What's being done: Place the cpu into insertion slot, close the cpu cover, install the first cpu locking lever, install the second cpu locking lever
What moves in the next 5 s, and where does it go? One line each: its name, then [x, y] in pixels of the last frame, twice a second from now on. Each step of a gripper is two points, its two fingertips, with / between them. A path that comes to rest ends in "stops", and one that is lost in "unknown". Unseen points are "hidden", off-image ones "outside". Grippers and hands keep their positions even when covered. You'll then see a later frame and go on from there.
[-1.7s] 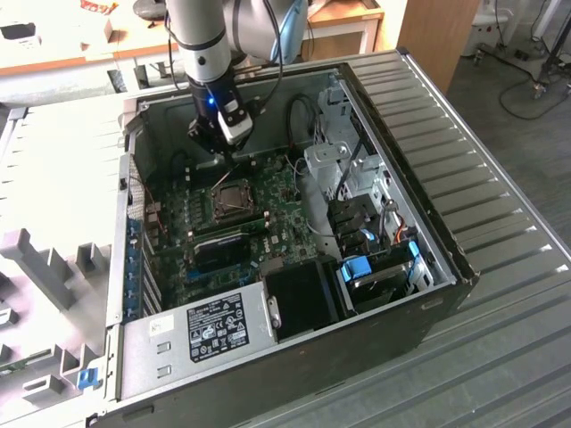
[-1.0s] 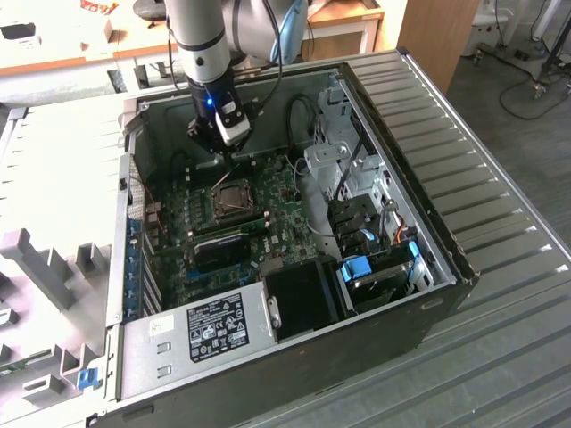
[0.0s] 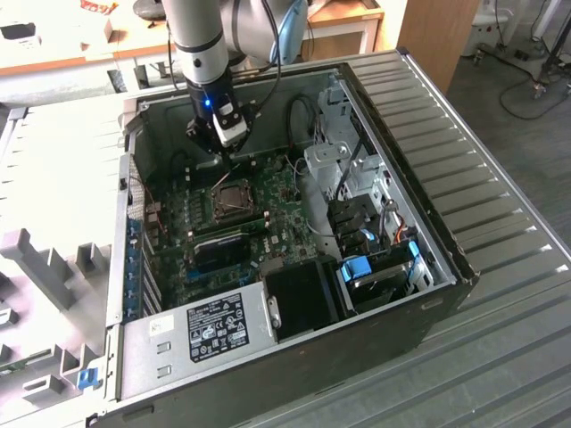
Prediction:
black robot gripper: [227, 170]/[231, 169] [228, 173]/[232, 172] [229, 174]/[232, 174] [229, 178]/[233, 177] [230, 180]/[234, 180] stops

